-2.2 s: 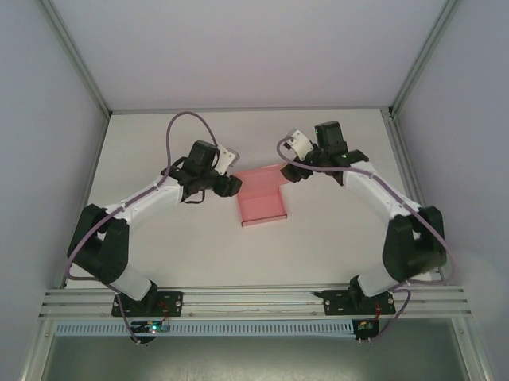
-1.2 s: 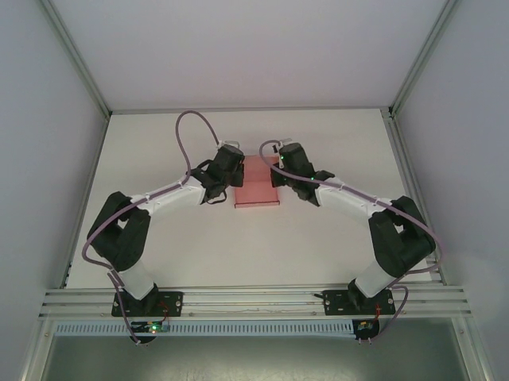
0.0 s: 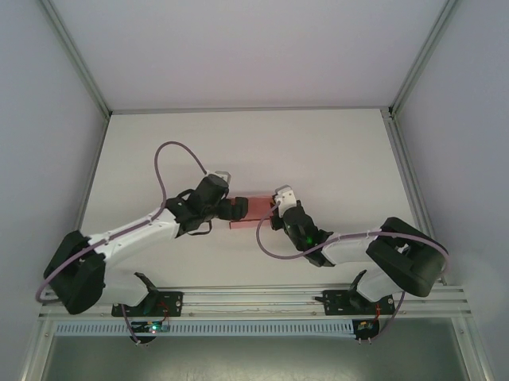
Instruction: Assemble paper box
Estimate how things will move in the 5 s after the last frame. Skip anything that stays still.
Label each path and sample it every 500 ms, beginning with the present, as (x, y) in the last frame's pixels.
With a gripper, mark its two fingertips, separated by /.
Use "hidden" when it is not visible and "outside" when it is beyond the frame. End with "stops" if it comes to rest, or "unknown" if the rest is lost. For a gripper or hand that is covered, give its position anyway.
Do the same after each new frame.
pink paper box: (251, 212) (249, 215) (246, 221) (245, 228) (246, 229) (247, 230) (247, 231) (247, 229) (247, 227) (254, 218) (262, 207)
robot's left gripper: (216, 199)/(244, 202) (203, 194)/(229, 184) (219, 216)/(232, 208) (219, 217)/(230, 211) (220, 215)/(231, 211) (221, 214)/(233, 210) (223, 224)/(231, 221) (223, 223)/(224, 223) (222, 222)/(223, 222) (230, 174)/(251, 192) (255, 182)/(261, 213)
robot's right gripper: (275, 197)/(275, 197) (272, 204)/(273, 204) (268, 215)/(272, 212) (266, 246)/(287, 227) (262, 202)/(284, 197) (263, 219)/(276, 217) (265, 218)/(277, 217) (267, 218)/(283, 220) (255, 220)/(260, 222) (273, 185)/(277, 190) (279, 182)/(282, 192)

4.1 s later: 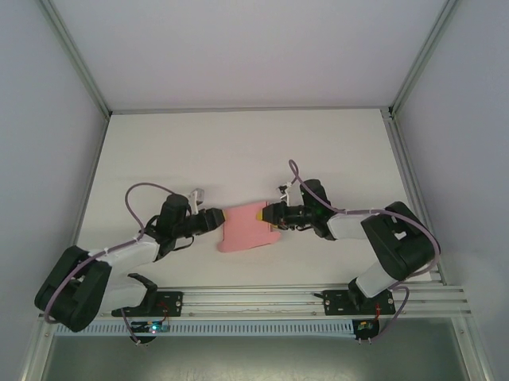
pink paper box: (247, 227) (256, 215) (264, 204) (273, 192) (258, 211) (255, 222) (255, 223) (254, 222) (252, 221) stops
robot's left gripper: (220, 216)/(226, 213) (248, 180)/(263, 209) (254, 183)/(258, 212) (256, 187)/(257, 199) (244, 211)/(245, 222) (242, 221)/(243, 231) (243, 220)/(245, 230) (241, 219)/(244, 228) (242, 215)/(247, 226) (238, 191)/(253, 215) (213, 212)/(225, 221)
robot's right gripper: (257, 214)/(261, 217) (279, 179)/(282, 186) (280, 183)/(282, 193) (283, 176)/(289, 200) (299, 181)/(316, 175) (279, 206)/(289, 198) (278, 205)/(278, 205) (274, 204)/(274, 204) (276, 203)/(276, 203) (273, 206)/(273, 206) (272, 206)/(272, 206)

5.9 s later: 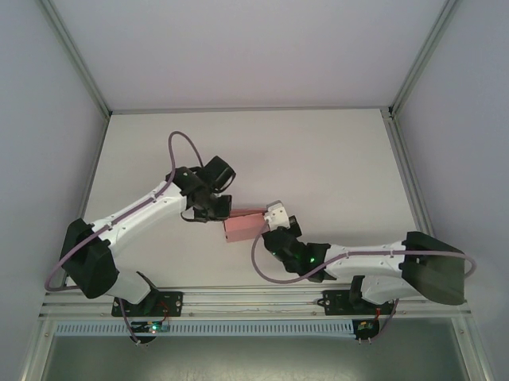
pink paper box: (246, 225) (246, 226) (246, 227) (246, 228) (249, 227) (252, 227) (253, 227) (254, 226) (253, 226) (257, 221) (258, 219)
robot's left gripper: (224, 216)/(224, 216) (224, 216)/(224, 216) (223, 220)/(223, 220) (222, 223)/(222, 223) (229, 224)/(229, 224) (230, 223)/(230, 223) (230, 224)/(238, 226) (215, 229)/(241, 227) (222, 230)/(235, 225) (234, 222)/(237, 222) (235, 218)/(238, 218)
robot's right gripper: (271, 211)/(272, 211) (271, 212)/(271, 212) (270, 213)/(271, 213) (270, 213)/(270, 212) (252, 219)/(276, 207) (267, 200)/(287, 198) (272, 203)/(276, 203) (272, 203)/(274, 203) (271, 202)/(273, 202) (275, 198)/(277, 198) (279, 198)/(280, 198)

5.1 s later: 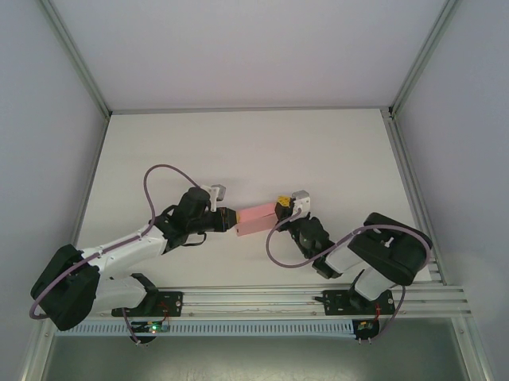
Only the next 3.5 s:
pink paper box: (258, 219) (255, 220) (255, 222) (256, 219) (261, 202) (264, 202) (265, 206) (265, 206)
robot's left gripper: (235, 217)/(238, 217) (224, 210)/(249, 212) (181, 188)/(211, 186) (162, 201)/(192, 197) (156, 201)/(187, 196) (141, 203)/(172, 195) (133, 193)/(164, 185) (137, 193)/(166, 190)
robot's right gripper: (279, 198)/(280, 198) (264, 199)/(279, 194) (255, 208)/(265, 181) (257, 223)/(251, 197) (258, 207)/(257, 196) (263, 209)/(263, 189) (266, 206)/(279, 178) (325, 183)/(354, 178)

